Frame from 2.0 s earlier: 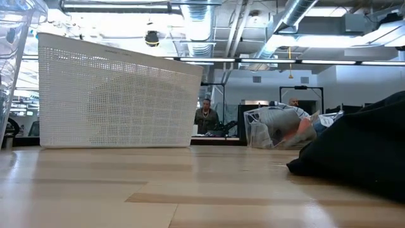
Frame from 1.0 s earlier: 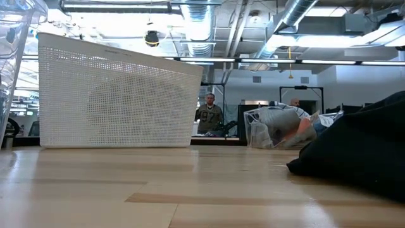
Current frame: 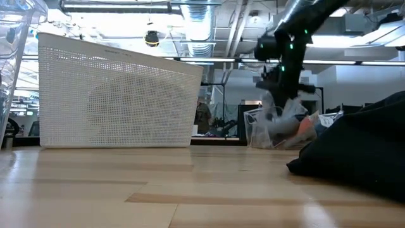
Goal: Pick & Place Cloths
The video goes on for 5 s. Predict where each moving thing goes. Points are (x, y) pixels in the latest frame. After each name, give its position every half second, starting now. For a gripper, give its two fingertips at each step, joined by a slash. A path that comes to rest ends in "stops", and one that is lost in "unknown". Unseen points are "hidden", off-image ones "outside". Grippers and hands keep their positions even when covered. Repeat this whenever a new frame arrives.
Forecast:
black garment: (370, 149) (370, 149) (370, 149) (370, 149) (355, 148) (320, 136) (244, 82) (223, 62) (221, 58) (222, 57) hidden
robot's right gripper: (280, 113)/(280, 113) (291, 126)/(297, 125) (289, 52)/(307, 57) (354, 32)/(382, 46) outside (303, 76)/(304, 77) outside outside outside outside outside

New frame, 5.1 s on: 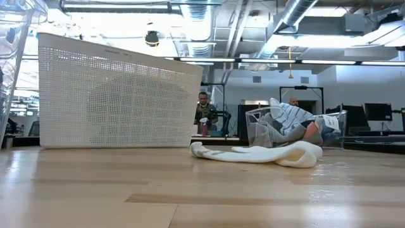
black garment: hidden (134, 22) (120, 54) (119, 67) (119, 76) (120, 83) (120, 89) stops
white sock: (262, 154) (262, 154) (262, 154) (262, 154) (262, 154) (262, 154) (262, 154) (262, 154) (262, 154) (257, 151) (262, 125)
robot's left gripper: outside outside (127, 20)/(127, 20) (126, 34)/(129, 37) (124, 63)/(133, 63) (125, 85)/(140, 80) (124, 62)/(139, 50) outside outside outside outside
robot's right gripper: outside outside (171, 33)/(174, 36) (176, 21)/(188, 31) outside outside outside (244, 10)/(261, 27) (269, 92)/(292, 103) (272, 168)/(293, 165) (256, 100)/(257, 100)

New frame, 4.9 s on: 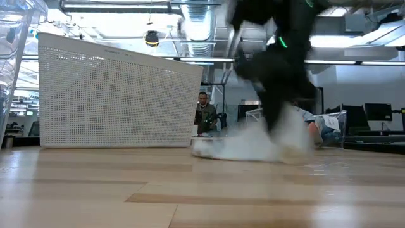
white sock: (261, 139) (267, 66) (286, 109) (291, 120) stops
robot's right gripper: (274, 139)/(274, 139) (277, 55)/(277, 55) (293, 105)/(293, 105) (304, 145)/(304, 144) (292, 84)/(299, 85) outside (284, 10)/(284, 10) (279, 8)/(279, 8) (279, 11)/(279, 11) (282, 1)/(282, 1) (301, 27)/(301, 27)

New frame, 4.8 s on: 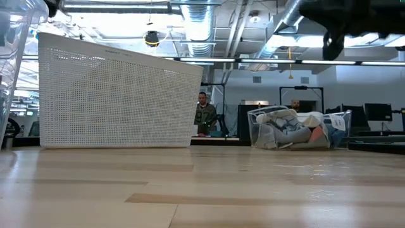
black garment: (120, 90) (120, 90) (117, 91) (114, 92) (111, 92) stops
white perforated basket: (118, 96) (117, 97) (114, 98) (110, 98) (107, 99) stops
robot's left gripper: outside (65, 23)/(65, 23) (87, 40)/(87, 40) (88, 38)/(88, 38) (91, 26)/(91, 26) (92, 28)/(92, 28) stops
robot's right gripper: (295, 9)/(295, 9) (298, 42)/(298, 42) (289, 68)/(289, 68) (285, 59)/(285, 59) (307, 19)/(307, 19) (323, 53)/(323, 53) (327, 49)/(326, 50) stops

